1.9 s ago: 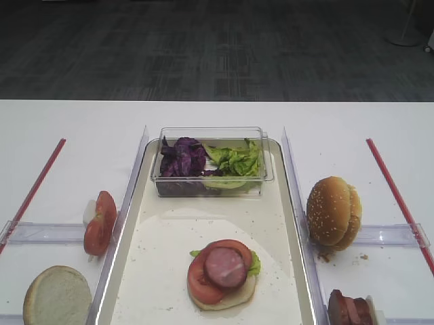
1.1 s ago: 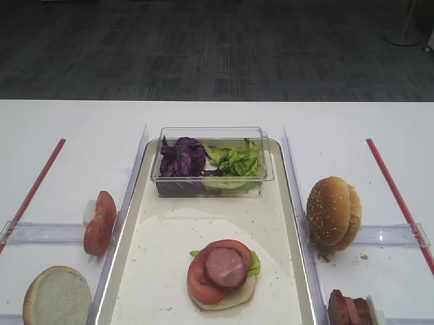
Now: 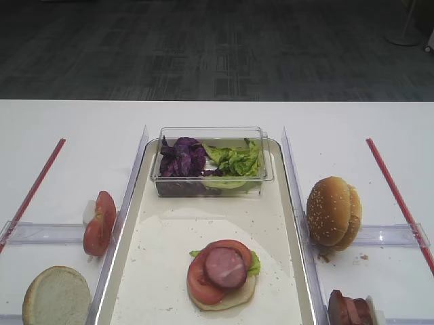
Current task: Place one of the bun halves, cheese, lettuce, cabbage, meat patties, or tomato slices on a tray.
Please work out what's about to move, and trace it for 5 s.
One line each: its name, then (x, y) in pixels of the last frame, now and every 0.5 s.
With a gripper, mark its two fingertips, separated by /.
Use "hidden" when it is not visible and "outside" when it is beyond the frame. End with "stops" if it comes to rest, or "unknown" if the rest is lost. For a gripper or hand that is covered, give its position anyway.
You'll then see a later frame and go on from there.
robot's left gripper: outside outside outside/(29, 174) (15, 160)/(53, 160) (27, 150)/(65, 149) (38, 141)/(76, 140) (104, 147)/(139, 150) (168, 152)/(202, 160) (173, 149)/(208, 155) (170, 151)/(205, 155) (179, 144)/(213, 147)

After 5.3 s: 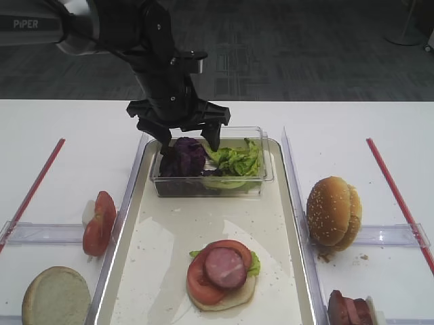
purple cabbage leaf: (182, 158) (182, 159) (182, 160) (182, 161) (181, 162) (181, 162) (181, 163) (180, 163) (178, 159) (177, 151) (170, 149)
robot's left gripper: (179, 144)/(213, 147) (181, 161)/(213, 164) (185, 159)/(207, 161) (185, 164)/(204, 167) (187, 165)/(199, 166) (190, 166)/(195, 167) (190, 166)/(194, 166) (187, 166)/(191, 167) (186, 156)/(190, 157) (184, 143)/(189, 144) (179, 142)/(184, 143)

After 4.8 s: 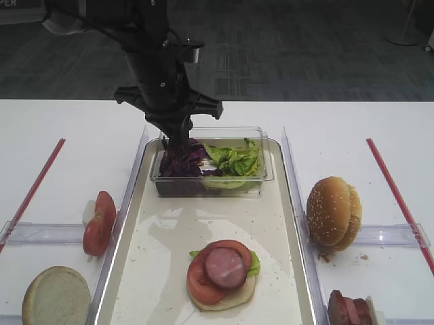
purple cabbage leaf: (176, 146) (161, 154) (147, 162) (133, 173) (130, 199) (169, 234) (208, 269) (212, 264) (207, 257) (204, 259) (201, 261)
robot's left gripper: (182, 139)/(186, 140) (174, 147)/(178, 148) (167, 139)/(168, 139) (141, 166)/(143, 166) (136, 187)/(138, 187) (208, 236)/(208, 237) (231, 263)/(232, 264) (231, 252)/(232, 253) (224, 249)/(224, 250) (220, 251)/(222, 253) (214, 247)/(231, 262)

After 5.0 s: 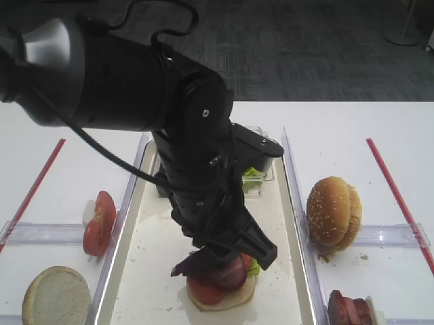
robot's left gripper: (214, 247)/(231, 262) (209, 243)/(245, 274) (211, 244)/(248, 275) (223, 219)/(262, 249) (224, 207)/(263, 237) (161, 170)/(198, 187) (47, 124)/(87, 129) outside/(31, 126) outside/(20, 147) outside outside

